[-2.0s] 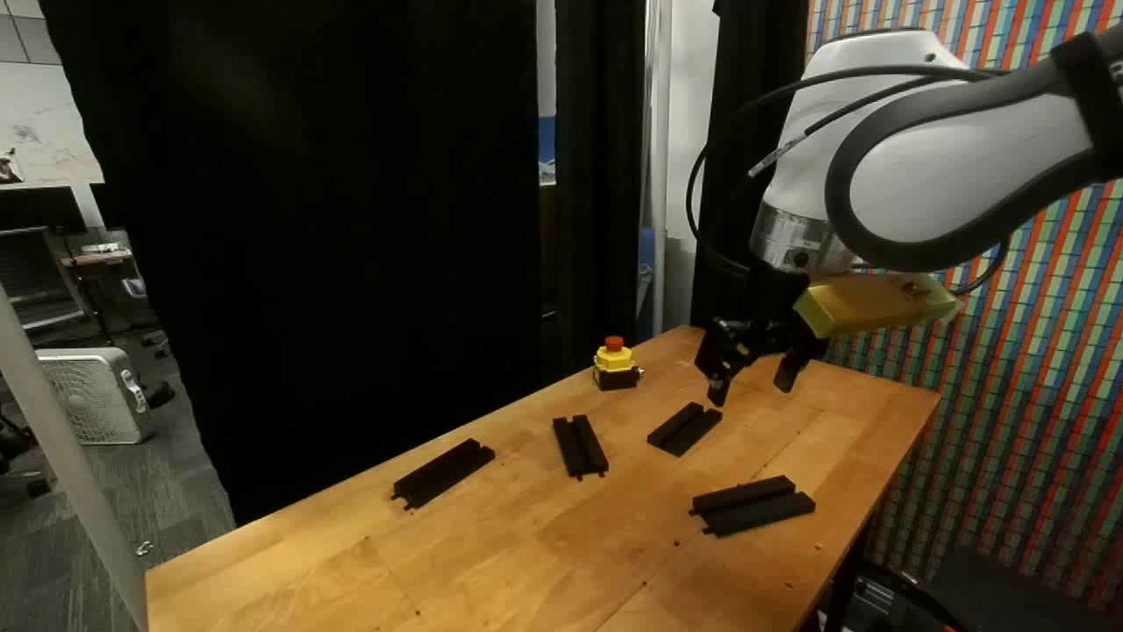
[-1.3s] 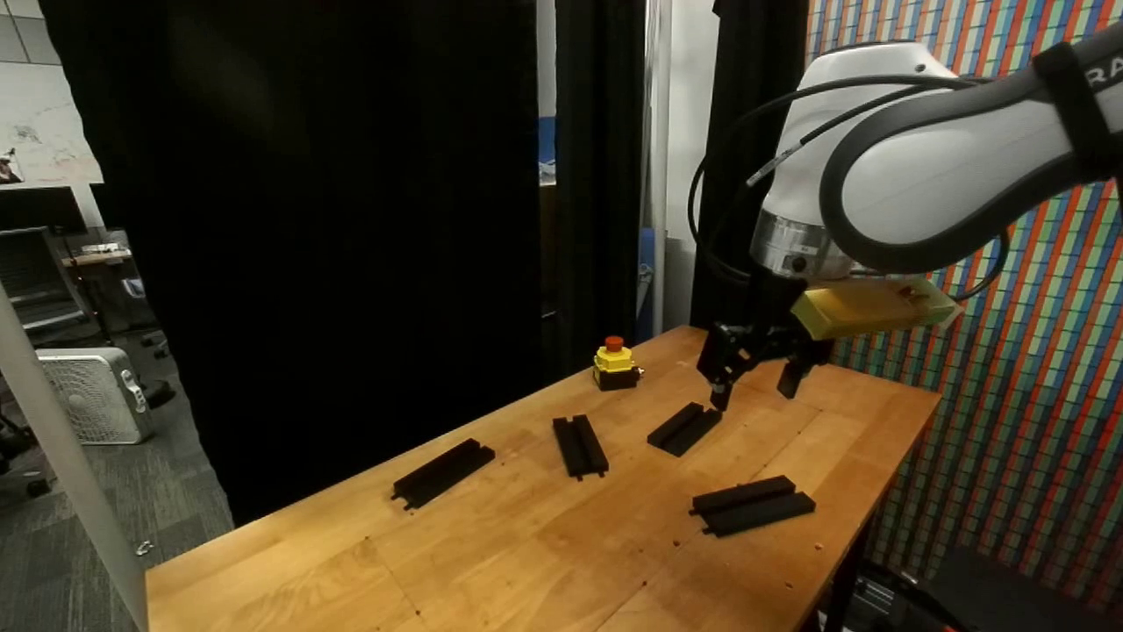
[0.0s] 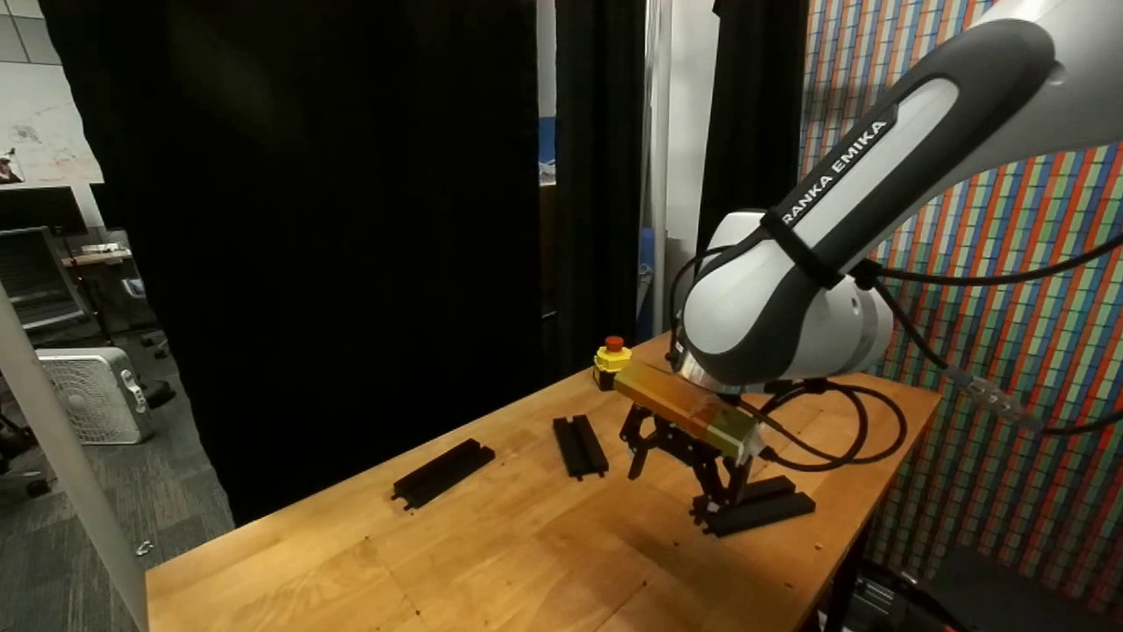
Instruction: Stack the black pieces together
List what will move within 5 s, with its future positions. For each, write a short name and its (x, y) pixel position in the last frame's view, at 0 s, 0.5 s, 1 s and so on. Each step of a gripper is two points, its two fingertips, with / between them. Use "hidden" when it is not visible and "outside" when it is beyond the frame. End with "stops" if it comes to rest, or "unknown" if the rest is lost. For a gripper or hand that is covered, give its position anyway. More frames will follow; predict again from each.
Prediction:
gripper: (697, 518)/(636, 478) (682, 530)/(640, 480) (692, 524)/(670, 475) (717, 509)/(684, 464) (740, 495)/(692, 455) (752, 517)/(698, 477) (760, 542)/(705, 502) (755, 526)/(706, 485) (752, 523)/(706, 478) (754, 539)/(707, 495) (750, 530)/(706, 487)

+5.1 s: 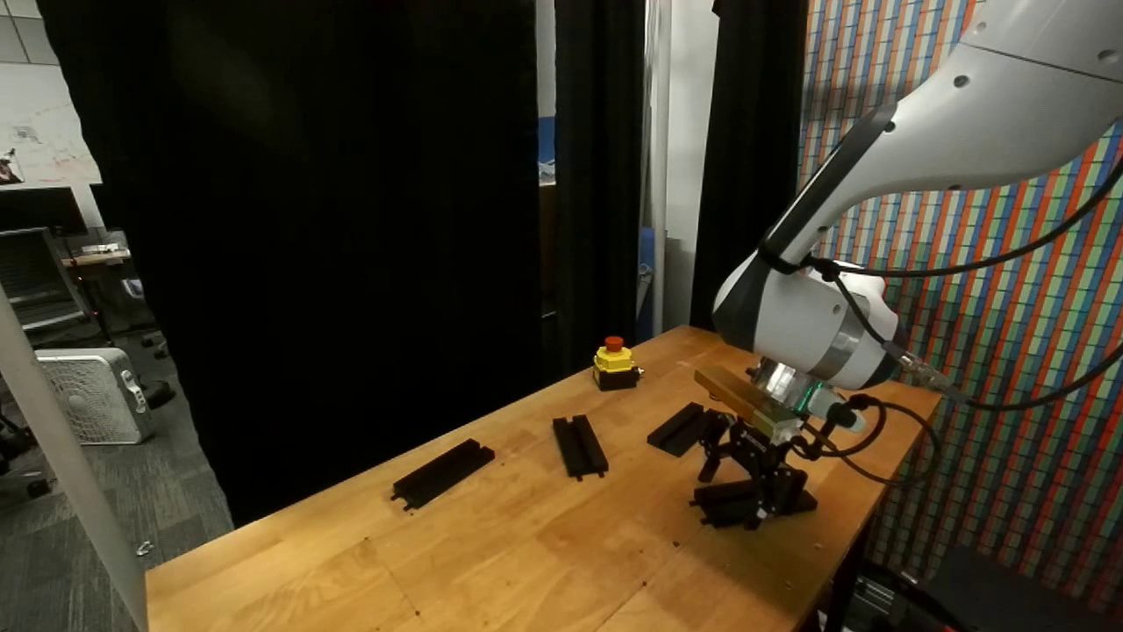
black grooved rail piece: (755, 500) (755, 500) (755, 502) (764, 493) (782, 451) (737, 390) (690, 393) (675, 405) (664, 416) (673, 417) (678, 419)
gripper: (749, 527)/(706, 484) (752, 525)/(710, 482) (762, 534)/(720, 495) (764, 520)/(729, 491) (799, 466)/(759, 446) (756, 403)/(717, 386) (706, 413)/(669, 395) (687, 435)/(651, 417) (674, 436)/(638, 419) (684, 434)/(650, 417) (698, 431)/(663, 415)

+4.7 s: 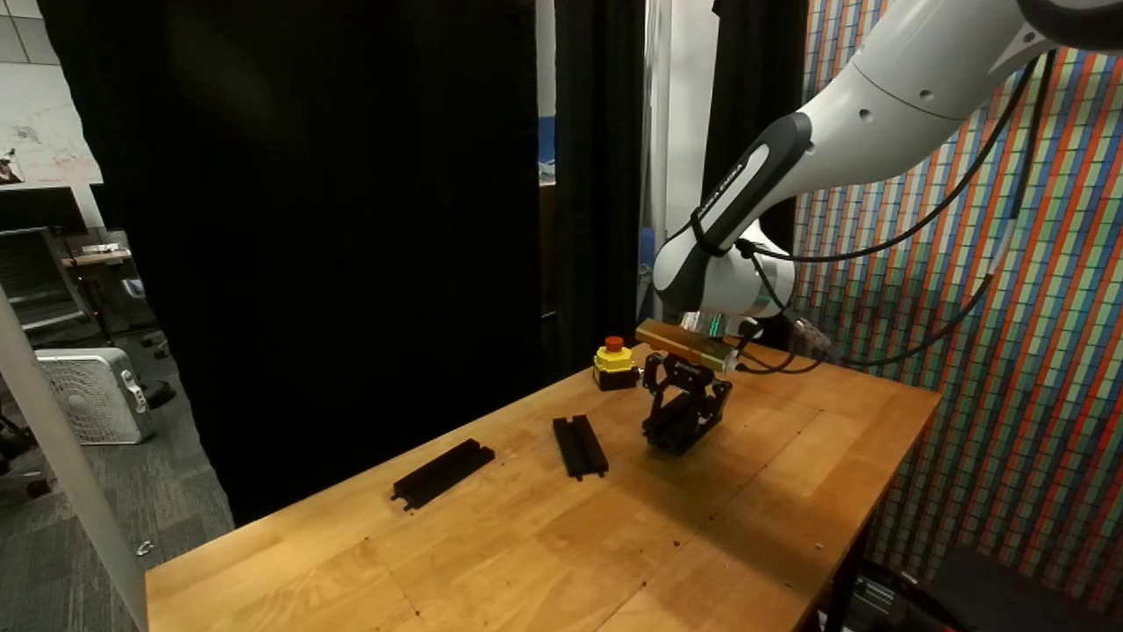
gripper: (693, 433)/(657, 417) (698, 430)/(664, 415) (695, 433)/(661, 418) (698, 438)/(663, 424) (698, 438)/(663, 425) (697, 438)/(662, 424) (696, 438)/(661, 425) (703, 436)/(658, 418) (698, 405)/(648, 395) (640, 380)/(589, 377) (616, 407)/(570, 414)

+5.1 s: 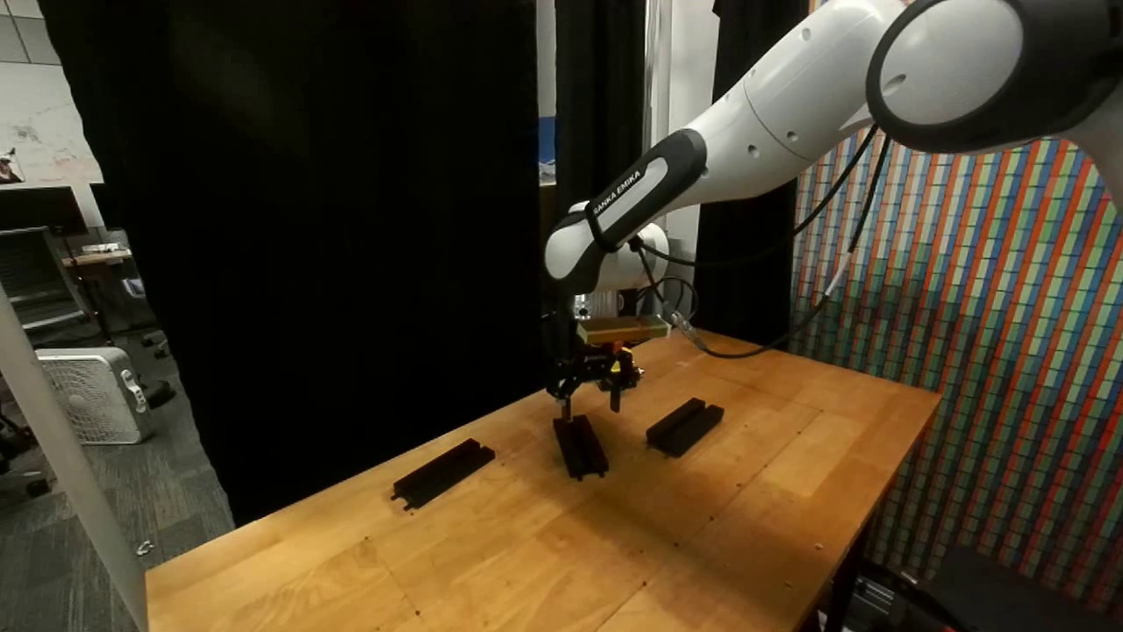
black grooved rail piece: (579, 446) (579, 446) (579, 446) (579, 446) (582, 446) (584, 445) (579, 441) (573, 429) (552, 427) (516, 433) (485, 439)
gripper: (615, 410)/(570, 419) (596, 424)/(555, 439) (587, 426)/(545, 439) (596, 424)/(553, 436) (601, 432)/(557, 444) (596, 434)/(564, 442) (585, 432)/(556, 445) (578, 423)/(559, 440) (554, 417)/(545, 438) (507, 432)/(511, 456) (471, 426)/(489, 447)

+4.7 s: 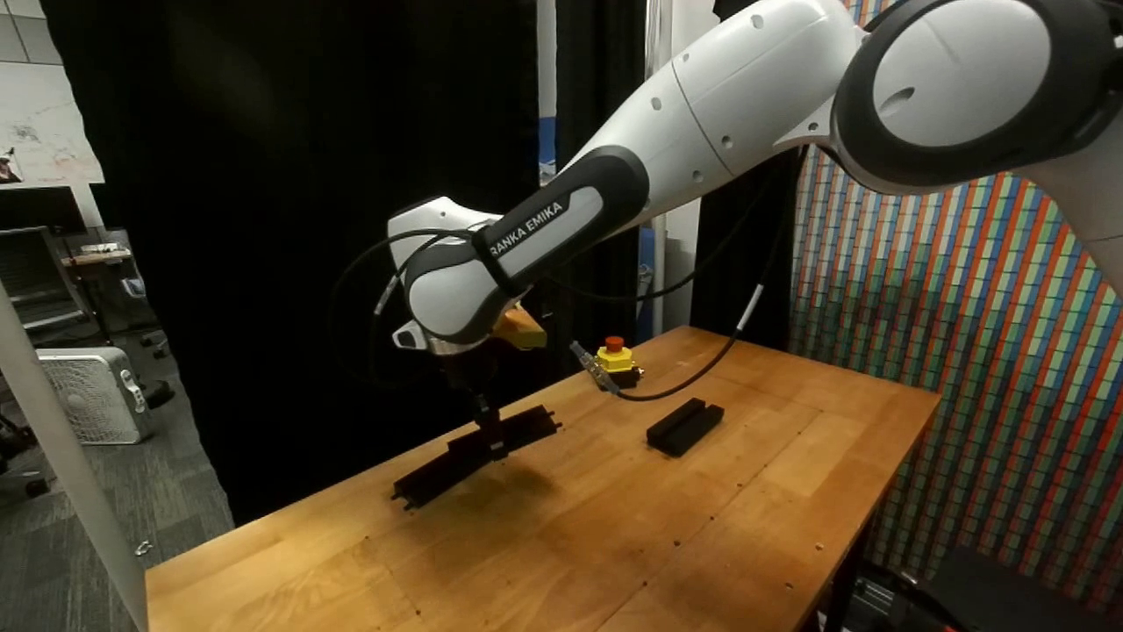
black grooved rail piece: (504, 435) (475, 441) (447, 446) (446, 465) (448, 462) (449, 463) (449, 463) (449, 463) (446, 464) stops
gripper: (493, 431)/(502, 455) (460, 426)/(482, 444) (434, 442)/(463, 457) (432, 459)/(459, 474) (434, 455)/(459, 472) (436, 457)/(459, 475) (437, 456)/(458, 474) (436, 459)/(458, 478) (431, 462)/(460, 484) stops

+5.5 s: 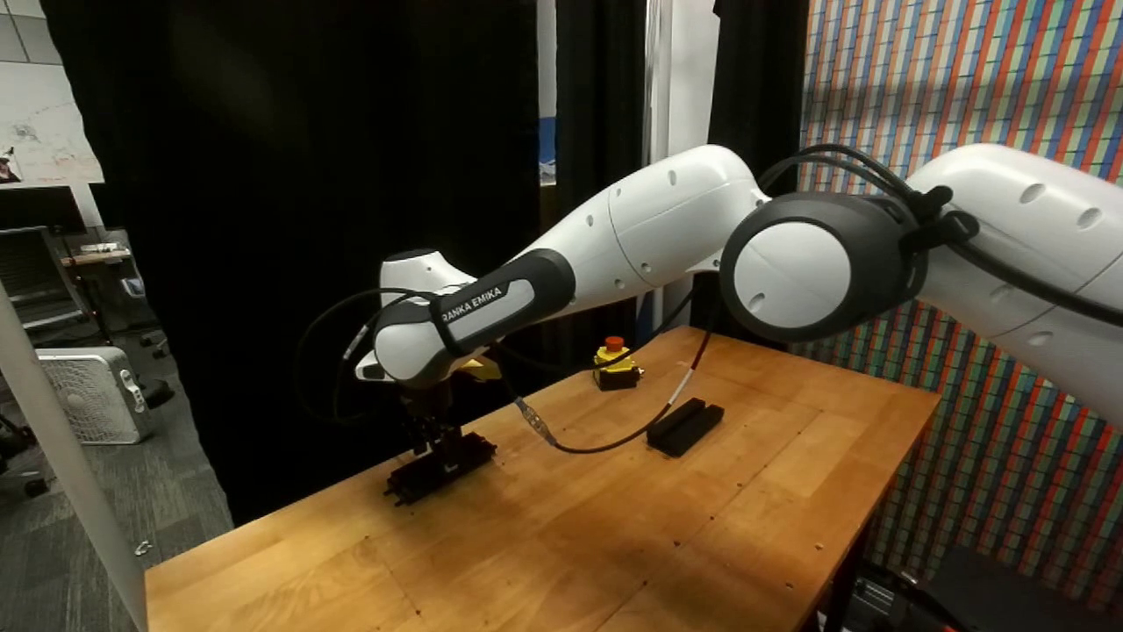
black grooved rail piece: (439, 465) (439, 464) (439, 464) (452, 446) (480, 413) (546, 364) (596, 359) (635, 364) (661, 378) (669, 388) (677, 397)
black grooved rail piece: (437, 472) (437, 472) (437, 472) (451, 455) (480, 422) (546, 372) (596, 366) (633, 371) (659, 385) (667, 395) (675, 404)
gripper: (424, 452)/(451, 478) (429, 459)/(455, 485) (432, 464)/(452, 485) (437, 460)/(455, 479) (473, 413)/(489, 430) (540, 369)/(557, 383) (586, 364)/(606, 375) (625, 367)/(651, 379) (652, 382)/(681, 393) (655, 391)/(685, 403) (662, 400)/(692, 413)

